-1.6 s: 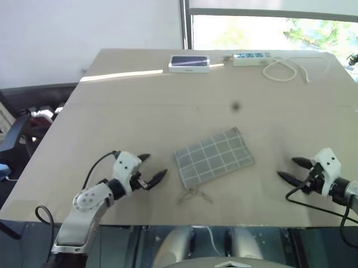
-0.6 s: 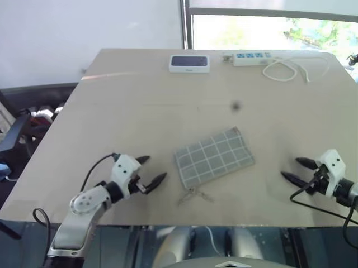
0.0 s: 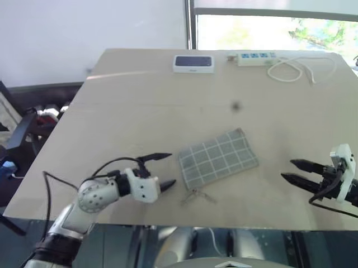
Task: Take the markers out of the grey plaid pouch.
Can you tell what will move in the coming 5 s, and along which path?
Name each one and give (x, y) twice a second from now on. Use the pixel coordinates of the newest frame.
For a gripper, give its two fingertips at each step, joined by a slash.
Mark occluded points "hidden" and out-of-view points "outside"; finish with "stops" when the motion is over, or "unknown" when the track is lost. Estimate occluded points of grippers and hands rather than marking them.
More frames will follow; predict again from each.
grey plaid pouch: (218, 159) (221, 153) (224, 147) (225, 147) (226, 145) (229, 141) (247, 141) (250, 145) (257, 152) (250, 159) (252, 158)
left gripper: (172, 154)/(176, 180) (191, 158)/(190, 173) (206, 161)/(202, 167) (209, 161)/(204, 167) (209, 159)/(205, 165) (206, 152)/(206, 156) (214, 147)/(215, 151) (219, 148)/(220, 152) (229, 152)/(231, 157) (226, 163)/(227, 168) (227, 161)/(228, 166)
right gripper: (290, 161)/(281, 174) (265, 169)/(258, 186) (240, 175)/(234, 194) (217, 175)/(212, 187) (237, 170)/(232, 174) (296, 134)/(281, 141) (251, 136)/(247, 148) (239, 143)/(236, 148) (241, 150)/(238, 155) (237, 160)/(235, 166) (241, 158)/(239, 164)

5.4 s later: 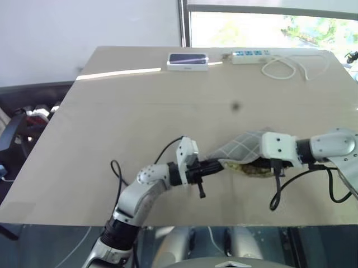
grey plaid pouch: (248, 153) (251, 155) (255, 163) (256, 165) (254, 162) (252, 155) (252, 147) (251, 142) (246, 138) (249, 135) (245, 139)
black marker with red cap: hidden hidden hidden hidden hidden hidden hidden hidden (246, 145) (247, 145) (255, 170)
left gripper: (224, 160)/(225, 165) (225, 159)/(226, 164) (225, 160)/(226, 165) (225, 160)/(227, 164) (225, 159)/(226, 163) (221, 159)/(223, 164) (221, 154)/(222, 159) (219, 150)/(221, 154) (218, 145)/(219, 150) (219, 143)/(220, 148) (216, 136)/(218, 138)
right gripper: (243, 155)/(242, 162) (244, 155)/(243, 163) (243, 160)/(241, 166) (242, 161)/(240, 167) (240, 158)/(239, 165) (240, 156)/(238, 164) (240, 152)/(238, 161) (237, 148)/(235, 156) (233, 139)/(229, 145) (234, 141)/(229, 146) (245, 164)/(241, 175)

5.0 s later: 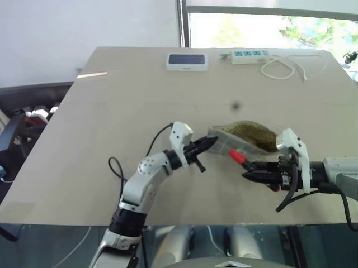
grey plaid pouch: (245, 139) (225, 124) (217, 126) (225, 130) (233, 139) (242, 151) (246, 158) (244, 159) (244, 155) (243, 144) (235, 135)
black marker with red cap: (255, 170) (284, 166) (293, 151) (291, 151) (291, 151) (291, 151) (290, 151) hidden hidden (289, 152) (289, 152)
green highlighter: hidden hidden hidden (219, 133) (227, 143) (236, 155) (240, 163) (240, 163) (241, 160) (239, 143) (226, 118)
left gripper: (216, 136)/(218, 138) (198, 127)/(200, 128) (191, 131)/(193, 132) (197, 137)/(199, 139) (205, 145)/(207, 147) (212, 152)/(214, 156) (218, 157)/(220, 163) (220, 159)/(221, 165) (218, 155)/(220, 159) (214, 146)/(217, 148) (209, 142)/(211, 144)
right gripper: (245, 164)/(241, 175) (275, 159)/(270, 168) (288, 145)/(281, 150) (256, 117)/(251, 124) (243, 133)/(242, 141) (240, 148)/(240, 158) (236, 157)/(235, 169) (234, 159)/(233, 168) (236, 156)/(235, 162) (235, 139)/(231, 146) (224, 113)/(217, 125)

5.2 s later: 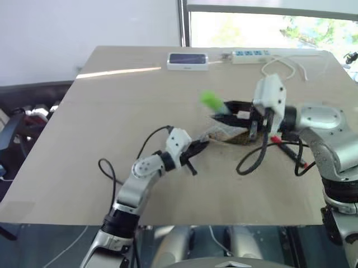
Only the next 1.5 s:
grey plaid pouch: (233, 132) (216, 125) (198, 120) (186, 121)
green highlighter: (220, 108) (241, 113) (266, 125) (280, 132)
left gripper: (207, 141)/(209, 142) (191, 136)/(194, 139) (175, 132)/(179, 138) (161, 131)/(170, 142)
right gripper: (219, 103)/(211, 117) (245, 109)/(234, 117) (274, 121)/(262, 125) (293, 123)/(275, 127)

